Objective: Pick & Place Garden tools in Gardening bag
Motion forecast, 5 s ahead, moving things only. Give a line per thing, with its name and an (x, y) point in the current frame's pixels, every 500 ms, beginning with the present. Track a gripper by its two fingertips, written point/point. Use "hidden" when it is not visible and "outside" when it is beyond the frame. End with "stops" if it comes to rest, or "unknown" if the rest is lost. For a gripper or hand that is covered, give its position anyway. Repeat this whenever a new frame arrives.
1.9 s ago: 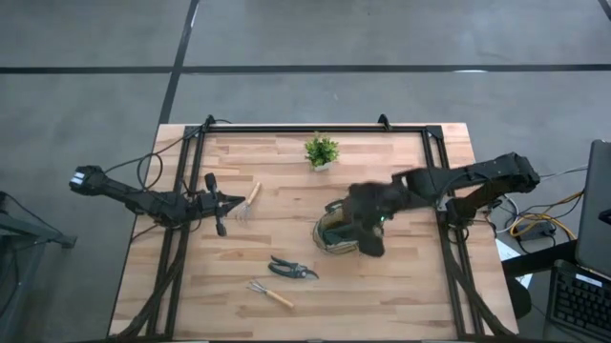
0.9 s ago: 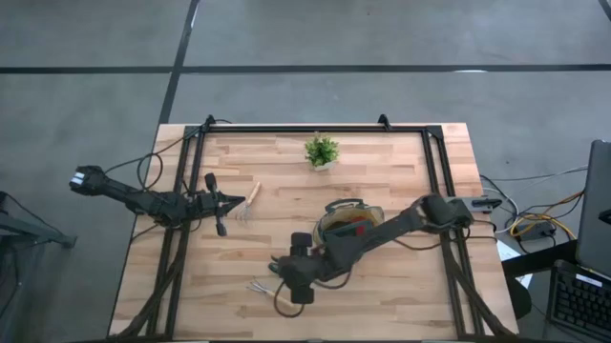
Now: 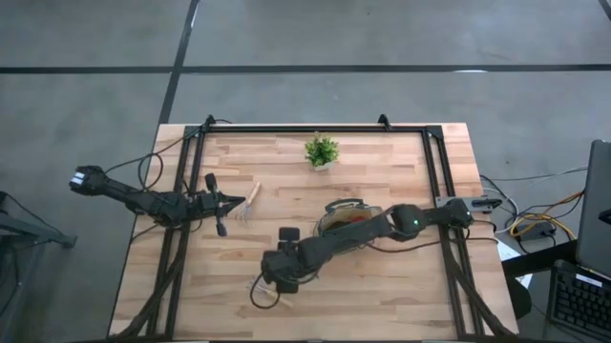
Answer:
green pruning shears: (291, 270) (291, 270) hidden hidden (291, 273) (340, 253) (364, 229) (361, 231) stops
robot's right gripper: (278, 263)/(279, 253) (281, 261)/(282, 253) (281, 259)/(281, 257) (277, 266)/(277, 264) (285, 272)/(285, 269) (332, 247)/(333, 245) (365, 224)/(366, 222) (363, 226)/(365, 224) (362, 225)/(363, 223) stops

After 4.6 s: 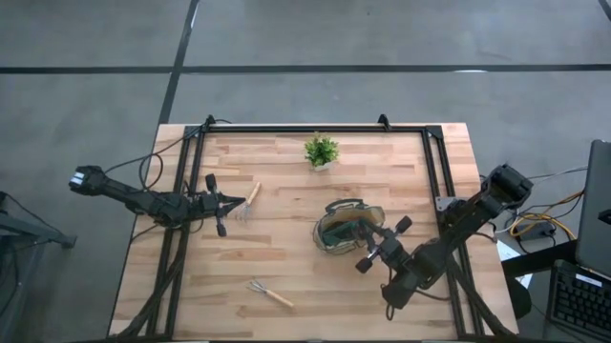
green pruning shears: (358, 232) (359, 233) (360, 234) (361, 235) (367, 232) (368, 233) stops
robot's right gripper: (359, 222)/(361, 220) (358, 225)/(361, 221) (357, 229)/(362, 224) (362, 229)/(366, 223) (366, 229)/(371, 222) (372, 230)/(376, 223) (372, 230)/(375, 225) (373, 232)/(378, 222) (376, 229)/(382, 217) (364, 243)/(368, 229) (356, 252)/(359, 238)

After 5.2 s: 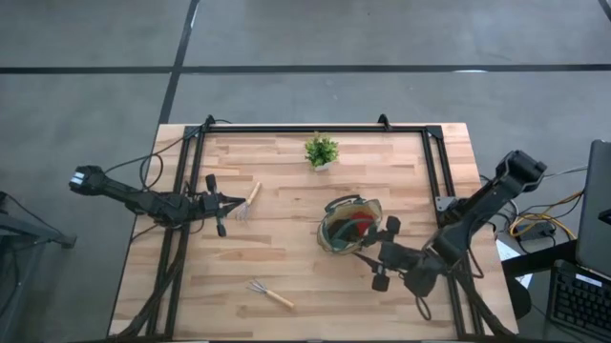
robot's left gripper: (245, 200)/(245, 201) (245, 200)/(245, 201) (245, 200)/(245, 201) (245, 200)/(245, 201) (245, 200)/(245, 201) (245, 201)/(245, 201) (245, 198)/(245, 199) (246, 204)/(247, 205) (238, 210)/(242, 215) (236, 213)/(241, 218) (242, 217)/(242, 218)
robot's right gripper: (353, 252)/(357, 238) (347, 249)/(352, 235) (346, 250)/(350, 237) (345, 258)/(347, 245) (349, 289)/(347, 276) (344, 289)/(342, 277) (341, 285)/(340, 275) (338, 282)/(337, 275) stops

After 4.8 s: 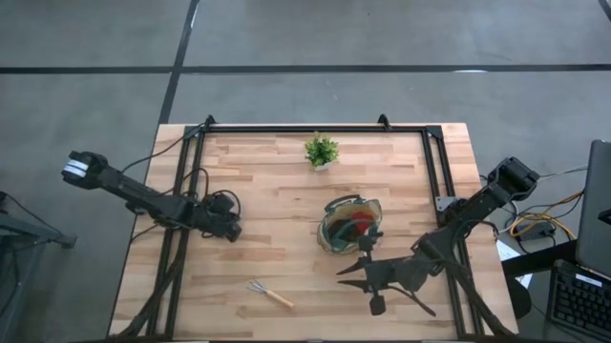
robot's left gripper: (238, 216)/(240, 218) (243, 213)/(243, 213) (228, 187)/(236, 191) (217, 174)/(227, 180) (203, 175)/(213, 181) (201, 176)/(210, 182) (205, 179)/(215, 185) (212, 181)/(221, 187) (204, 177)/(214, 183) (212, 188)/(220, 192) (226, 187)/(229, 188)

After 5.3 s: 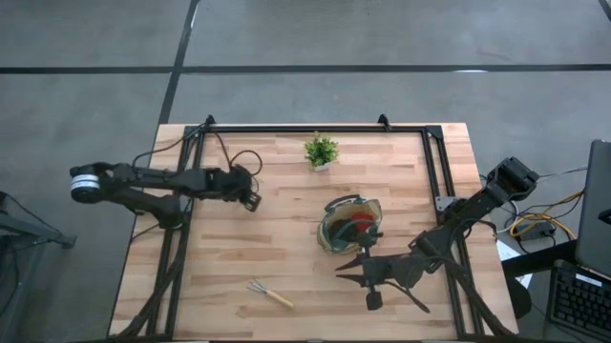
small rake with wooden handle: hidden (283, 217) (307, 239) (320, 262) (320, 263) stops
robot's left gripper: (250, 189)/(253, 191) (287, 212)/(288, 215) (312, 237)/(311, 241) (324, 261)/(322, 266) (325, 262)/(323, 266) stops
robot's right gripper: (336, 274)/(335, 271) (334, 270)/(333, 267) (333, 252)/(333, 249) (336, 247)/(337, 244) (335, 253)/(336, 250) (333, 252)/(334, 249) (332, 249)/(332, 249) (332, 250)/(332, 250) (330, 254)/(331, 250) (329, 251)/(329, 246) (329, 248)/(329, 248)

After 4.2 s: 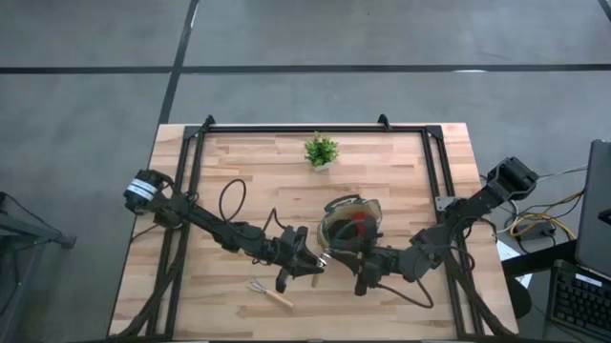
small rake with wooden handle: (320, 267) (320, 267) (320, 268) (319, 268) (320, 269) (322, 267) (325, 260) (328, 251) (331, 243) (331, 237) (336, 240)
robot's left gripper: (325, 265)/(324, 269) (325, 265)/(324, 270) (325, 266)/(323, 271) (324, 268)/(323, 273) (324, 268)/(323, 274) (325, 265)/(323, 271) (325, 261)/(323, 273) (316, 247)/(315, 259) (311, 233)/(313, 244) stops
robot's right gripper: (329, 253)/(330, 246) (329, 248)/(329, 247) (328, 254)/(328, 253) (324, 262)/(324, 253) (321, 264)/(320, 258) (321, 262)/(321, 262) (321, 259)/(321, 259) (322, 245)/(322, 245) (324, 236)/(324, 236) (325, 233)/(325, 232) (325, 228)/(327, 221)

